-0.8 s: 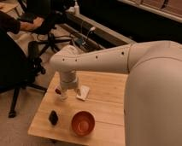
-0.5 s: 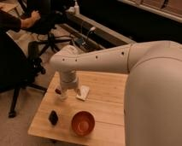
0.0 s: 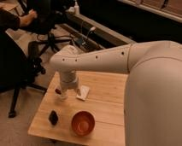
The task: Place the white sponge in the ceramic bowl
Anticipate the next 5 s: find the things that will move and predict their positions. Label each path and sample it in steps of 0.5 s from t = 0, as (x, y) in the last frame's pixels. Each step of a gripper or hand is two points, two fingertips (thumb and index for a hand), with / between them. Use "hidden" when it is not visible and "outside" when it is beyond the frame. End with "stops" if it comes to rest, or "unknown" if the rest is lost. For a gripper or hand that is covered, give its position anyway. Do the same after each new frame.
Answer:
white sponge: (83, 93) (83, 93) (83, 93) (83, 93) (83, 93) (83, 93) (83, 93) (83, 92) (84, 90) (85, 102) (86, 119)
human hand: (36, 16)/(35, 11) (37, 14)/(36, 10) (40, 17)/(40, 13) (42, 19)/(44, 16) (37, 19)/(37, 15) (28, 30)/(27, 30) (24, 37)/(23, 41) outside outside outside outside
robot's right gripper: (65, 95)/(83, 93) (65, 95)/(83, 93) (65, 95)/(83, 93) (68, 97)/(85, 96) (75, 95)/(89, 95) (77, 93)/(92, 94) (77, 94)/(91, 95) (80, 94)/(90, 95) (85, 91)/(87, 91) (86, 98)/(87, 98) (82, 118)/(90, 116)

